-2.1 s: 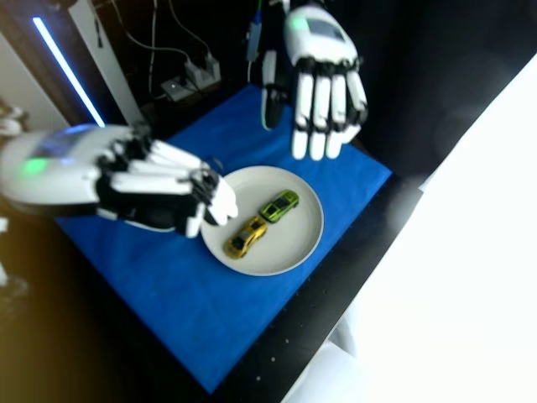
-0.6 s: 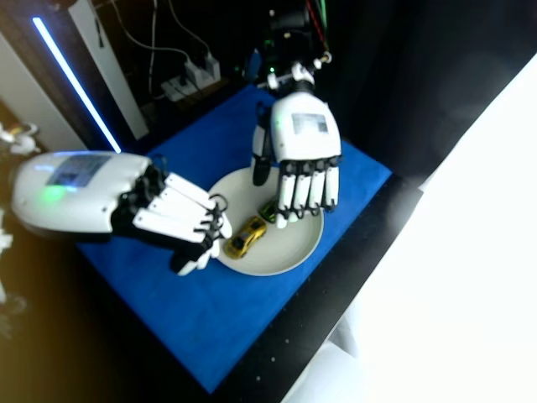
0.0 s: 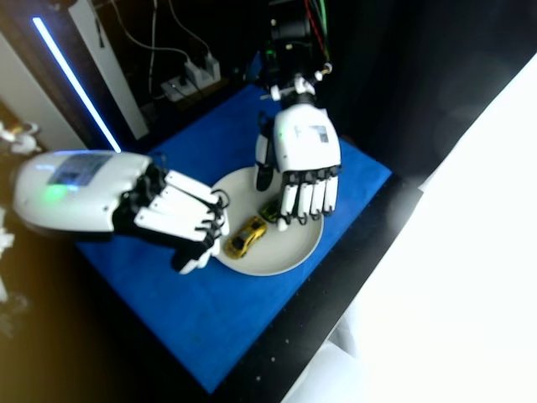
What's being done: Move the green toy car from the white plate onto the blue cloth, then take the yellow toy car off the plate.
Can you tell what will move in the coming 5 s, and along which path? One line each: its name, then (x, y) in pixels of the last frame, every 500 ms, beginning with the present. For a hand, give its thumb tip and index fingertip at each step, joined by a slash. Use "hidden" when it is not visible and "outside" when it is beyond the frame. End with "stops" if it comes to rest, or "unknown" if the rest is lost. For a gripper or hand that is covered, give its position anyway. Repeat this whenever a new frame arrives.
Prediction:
green toy car: (279, 206) (279, 206) (278, 205) (278, 203) (277, 197) (276, 189) hidden hidden hidden (227, 132) (226, 134)
left robot hand: (175, 240)/(226, 233) (175, 242)/(226, 235) (174, 241)/(223, 235) (174, 239)/(222, 233) (174, 238)/(224, 231) (172, 237)/(223, 230) (169, 240)/(222, 232) (169, 243)/(221, 236) (168, 245)/(216, 239) (174, 243)/(222, 237) (201, 232)/(245, 227)
right robot hand: (262, 189)/(282, 228) (262, 193)/(281, 231) (262, 195)/(277, 232) (265, 198)/(275, 225) (264, 192)/(276, 216) (261, 178)/(273, 200) (248, 146)/(258, 159) (228, 113)/(235, 125) (218, 113)/(228, 132) (214, 113)/(236, 144) (218, 106)/(259, 138)

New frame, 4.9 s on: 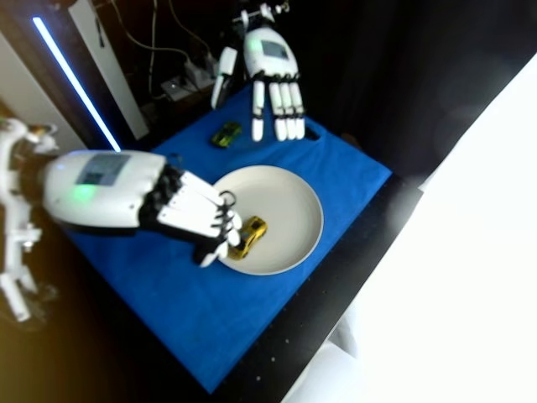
left robot hand: (193, 233)/(239, 227) (231, 227)/(270, 227) (233, 229)/(273, 227) (235, 231)/(276, 228) (236, 232)/(276, 229) (235, 233)/(272, 232) (233, 234)/(268, 234) (234, 235)/(265, 235) (234, 236)/(261, 237) (235, 236)/(259, 236) (227, 234)/(253, 235)
right robot hand: (215, 107)/(257, 139) (229, 102)/(270, 133) (233, 106)/(267, 136) (236, 111)/(264, 138) stops

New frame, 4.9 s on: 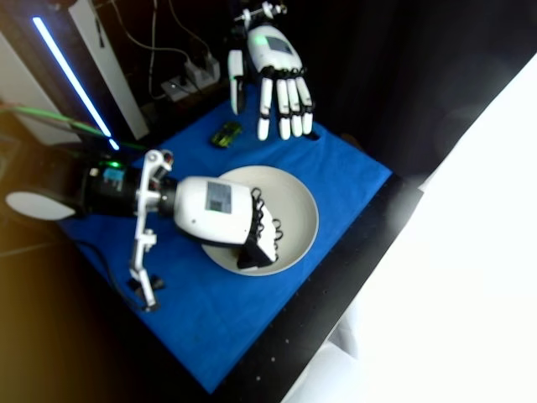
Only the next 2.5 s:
yellow toy car: (241, 240) hidden hidden (164, 186) hidden (160, 203)
left robot hand: (232, 234)/(255, 235) (210, 235)/(245, 233) (178, 206)/(212, 204) (147, 185)/(179, 183) (141, 195)/(167, 195) (145, 194)/(173, 190)

